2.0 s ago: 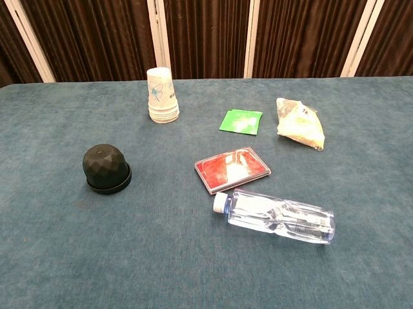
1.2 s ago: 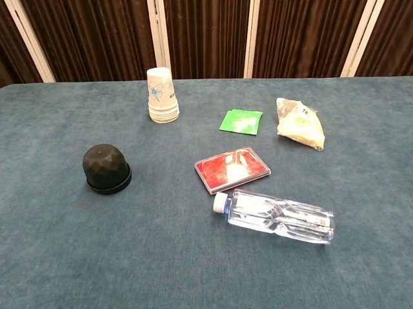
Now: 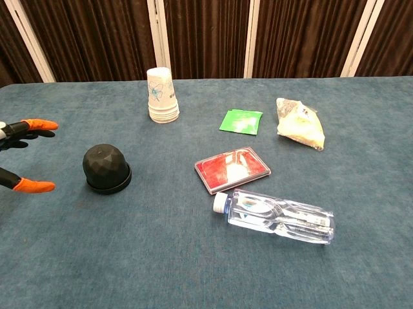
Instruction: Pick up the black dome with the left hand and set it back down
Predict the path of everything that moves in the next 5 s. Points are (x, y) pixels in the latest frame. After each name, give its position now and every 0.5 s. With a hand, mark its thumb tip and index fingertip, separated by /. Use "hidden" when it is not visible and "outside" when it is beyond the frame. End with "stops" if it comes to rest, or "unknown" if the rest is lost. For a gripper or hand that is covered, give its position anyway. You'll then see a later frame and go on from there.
black faceted dome: (106, 167) (106, 167) (106, 167) (107, 167) (108, 168) (107, 163) (91, 122) (27, 37) hidden (1, 97) (1, 1)
black round base tray: (109, 177) (109, 177) (109, 177) (110, 177) (111, 178) (112, 173) (97, 134) (38, 57) hidden (6, 109) hidden
left robot hand: (54, 187)/(57, 126) (78, 187)/(80, 131) (102, 199)/(103, 143) (114, 199)/(114, 144) (118, 195)/(117, 143) (118, 189)/(118, 139) (102, 152)/(105, 100) (41, 75)/(52, 22) outside (3, 127)/(25, 86) outside

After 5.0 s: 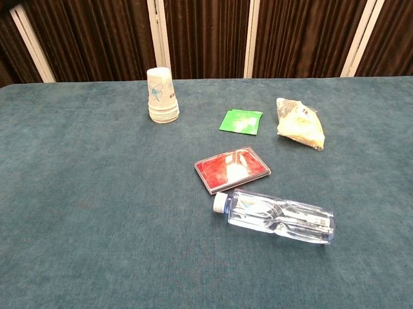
black faceted dome: (1, 1) (3, 112) (41, 139) (79, 149) (91, 160) (96, 167) (98, 168) (97, 168) (99, 157) (110, 136) (141, 151)
black round base tray: hidden (9, 123) (48, 150) (84, 159) (95, 171) (99, 178) stops
left robot hand: outside (9, 140)/(25, 100) (52, 165)/(59, 125) (88, 173)/(86, 128) (99, 185)/(100, 140) (102, 193)/(111, 149) (100, 186)/(110, 143) (97, 180)/(108, 139) (97, 166)/(107, 126) (108, 144)/(116, 107) (142, 161)/(146, 124)

